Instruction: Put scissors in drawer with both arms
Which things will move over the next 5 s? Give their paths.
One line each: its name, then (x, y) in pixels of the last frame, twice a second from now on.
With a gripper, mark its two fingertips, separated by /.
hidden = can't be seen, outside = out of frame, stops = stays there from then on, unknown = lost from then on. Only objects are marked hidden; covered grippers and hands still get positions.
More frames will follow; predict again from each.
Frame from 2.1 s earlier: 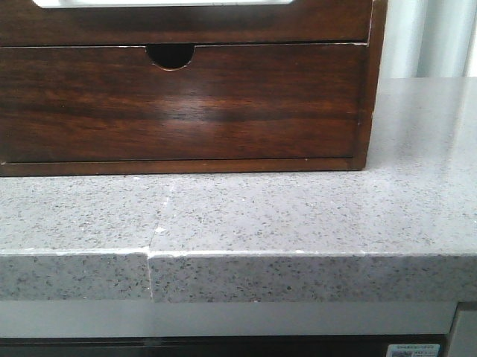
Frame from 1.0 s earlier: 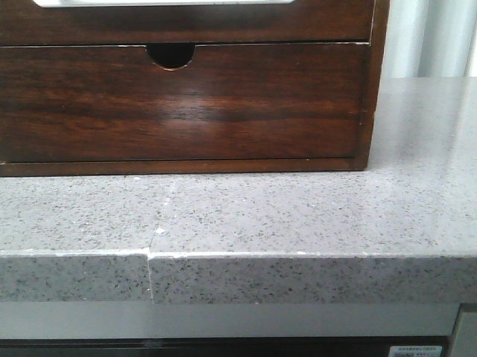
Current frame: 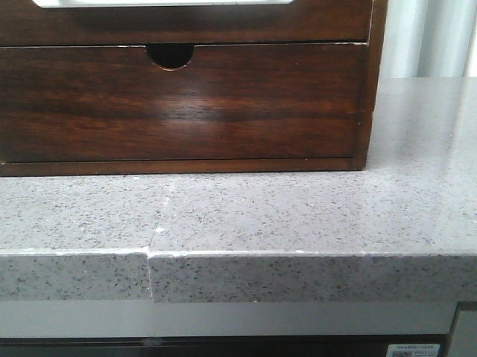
dark wooden drawer with white handle: (186, 22) (186, 22) (186, 22) (186, 22) (186, 22) (186, 22) (186, 22) (187, 22) (193, 22) (205, 27) (212, 31)
left gripper: outside outside outside outside outside (48, 29)/(41, 20) (81, 17)/(74, 8) (85, 7)/(79, 1) (63, 6)/(57, 1) outside outside

